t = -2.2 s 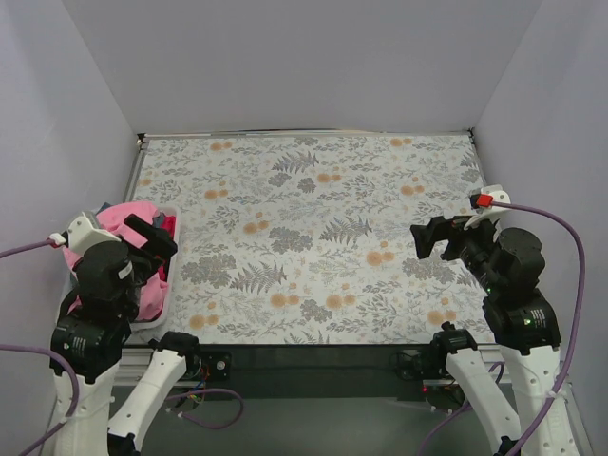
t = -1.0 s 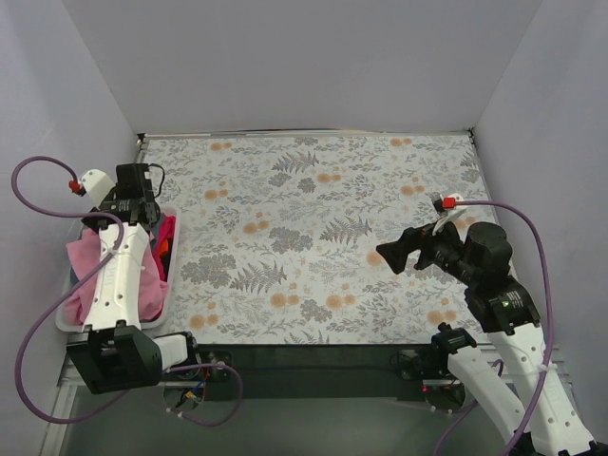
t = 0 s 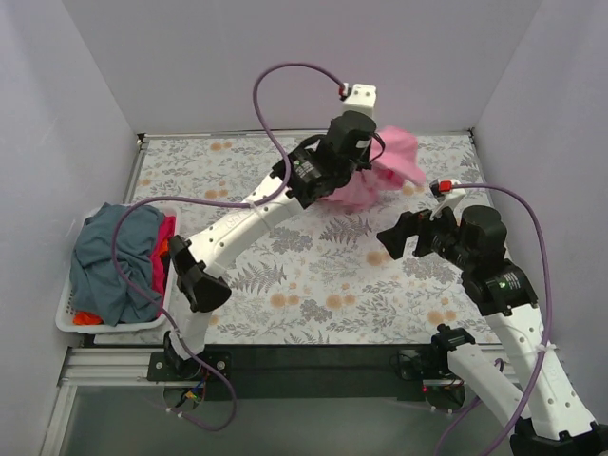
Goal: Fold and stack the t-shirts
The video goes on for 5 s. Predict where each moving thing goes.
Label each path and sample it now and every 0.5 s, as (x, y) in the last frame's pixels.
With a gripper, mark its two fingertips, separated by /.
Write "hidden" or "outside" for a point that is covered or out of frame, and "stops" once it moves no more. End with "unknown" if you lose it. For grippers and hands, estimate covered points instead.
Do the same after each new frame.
pink t-shirt: (371, 172) (349, 239) (303, 272) (309, 268) (316, 262) (321, 258) (321, 258) (321, 256) (320, 251) stops
robot's left gripper: (356, 142)/(360, 142) (295, 172)/(309, 173) (260, 213)/(291, 213) (244, 256)/(274, 251) (247, 260)/(278, 254) (253, 280)/(285, 281) (252, 283)/(279, 285) (250, 265)/(253, 264) (218, 209)/(222, 207) (228, 217)/(231, 215) (229, 216)/(232, 214)
robot's right gripper: (378, 233)/(409, 222) (388, 228)/(422, 218) (364, 260)/(382, 256) (349, 300)/(361, 295) (380, 260)/(394, 260) (364, 293)/(381, 289) (363, 304)/(379, 300) (378, 293)/(386, 292) (407, 266)/(418, 268) (400, 286)/(419, 290) (396, 301)/(412, 306)

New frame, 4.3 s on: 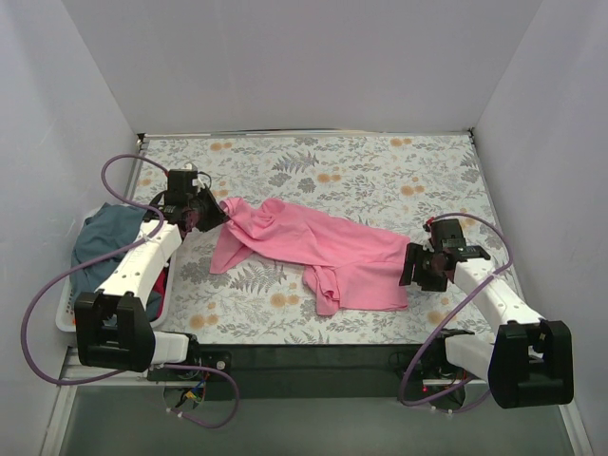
pink t-shirt: (320, 251) (320, 251) (320, 251) (320, 251) (322, 245) (325, 246) (325, 246) (325, 246) (325, 246) (312, 205) (333, 119)
robot's left gripper: (226, 219)/(229, 217) (229, 216)/(231, 214) (230, 222)/(233, 220) (228, 219)/(231, 217) (208, 227)/(214, 213) (227, 250)/(245, 232) (233, 255)/(248, 243) (237, 253)/(247, 246) (237, 236)/(240, 234) (203, 136)/(206, 133) (182, 38)/(184, 36)
robot's right gripper: (401, 283)/(421, 287) (396, 297)/(413, 302) (397, 302)/(408, 306) (401, 294)/(402, 295) (445, 246)/(447, 247) (437, 250)/(438, 250) (433, 251)/(435, 252) (432, 252)/(434, 253) (433, 252)/(434, 252) (454, 166)/(456, 167) (525, 46)/(527, 46)

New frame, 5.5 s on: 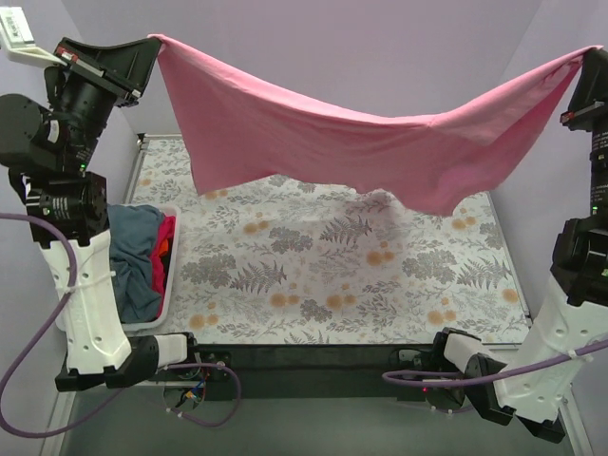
pink t-shirt: (361, 137) (350, 182) (353, 185) (346, 193) (346, 191) (345, 192) (344, 193) (344, 201) (344, 215) (343, 241) (339, 245)
robot's left gripper: (154, 38)/(156, 36) (178, 48)/(180, 46) (212, 104)/(214, 102) (227, 152)/(228, 150) (228, 138)/(230, 136) (230, 122)/(231, 120) (235, 140)/(236, 138) (258, 170)/(260, 169) (255, 222)/(257, 219) (244, 265)/(245, 263) (236, 191)/(238, 188)
robot's right gripper: (593, 45)/(597, 45) (572, 21)/(575, 21) (474, 55)/(476, 55) (425, 112)/(427, 112) (424, 107)/(425, 107) (428, 92)/(430, 93) (424, 119)/(426, 120) (415, 158)/(417, 158) (400, 225)/(401, 226) (408, 268)/(409, 269) (433, 174)/(434, 175)

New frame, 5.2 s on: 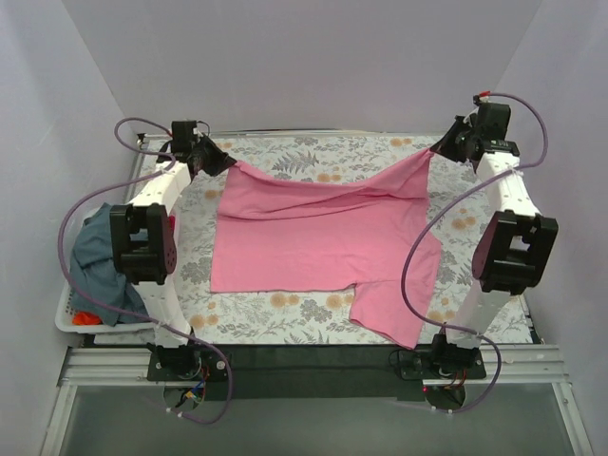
robot's left gripper: (234, 163)/(236, 160) (230, 155)/(232, 153) (232, 159)/(233, 157) (232, 157)/(233, 155) (232, 160)/(233, 158) (228, 165)/(229, 163) (230, 180)/(231, 178) (228, 179)/(230, 176) (229, 201)/(231, 199) (227, 204)/(229, 202) (224, 195)/(226, 193)
robot's right gripper: (433, 148)/(434, 149) (420, 125)/(421, 126) (412, 121)/(413, 121) (421, 136)/(422, 136) (425, 156)/(426, 157) (429, 161)/(430, 162) (422, 174)/(423, 175) (419, 175)/(420, 176) (426, 197)/(427, 198) (426, 206)/(427, 207) (427, 197)/(428, 197)

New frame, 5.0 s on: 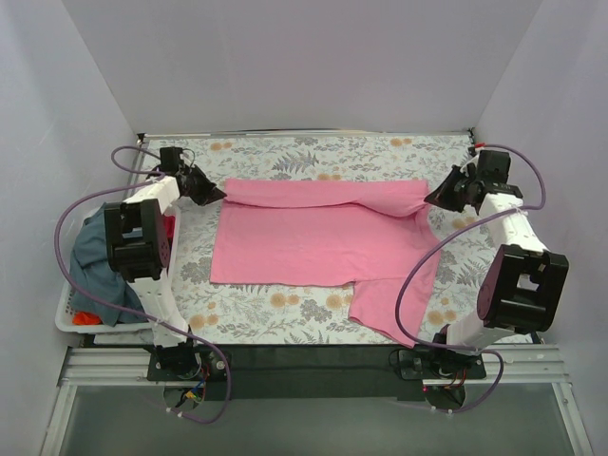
robot's left gripper: (224, 196)/(226, 194) (222, 205)/(225, 203) (216, 206)/(233, 191) (230, 221)/(257, 211) (226, 246)/(253, 238) stops
robot's right gripper: (426, 199)/(428, 199) (424, 222)/(426, 223) (420, 218)/(434, 225) (376, 213)/(386, 210) (376, 218)/(385, 212) (378, 218)/(381, 216) (385, 203)/(387, 201) (398, 193)/(405, 189) (381, 213)/(389, 208) (383, 226)/(391, 220) (388, 226)/(393, 222)

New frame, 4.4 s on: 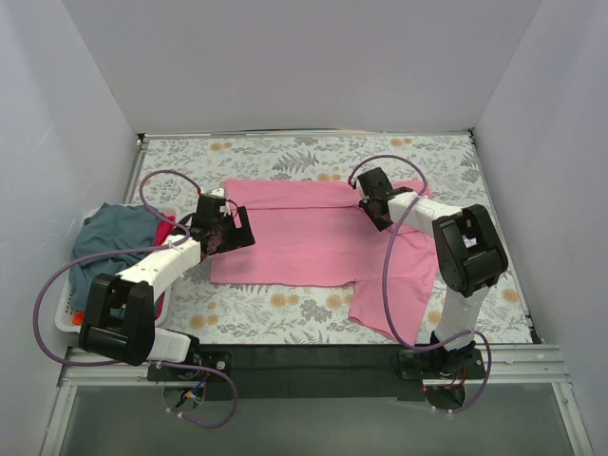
robot's right gripper: (384, 224)/(392, 219) (386, 227)/(393, 222) (391, 207)/(393, 206) (387, 183)/(391, 180) (391, 186)/(404, 181) (389, 191)/(399, 192) (382, 196)/(391, 199) (383, 201)/(385, 202) (386, 197)/(387, 197) (373, 228)/(379, 232) (420, 205)/(431, 212)

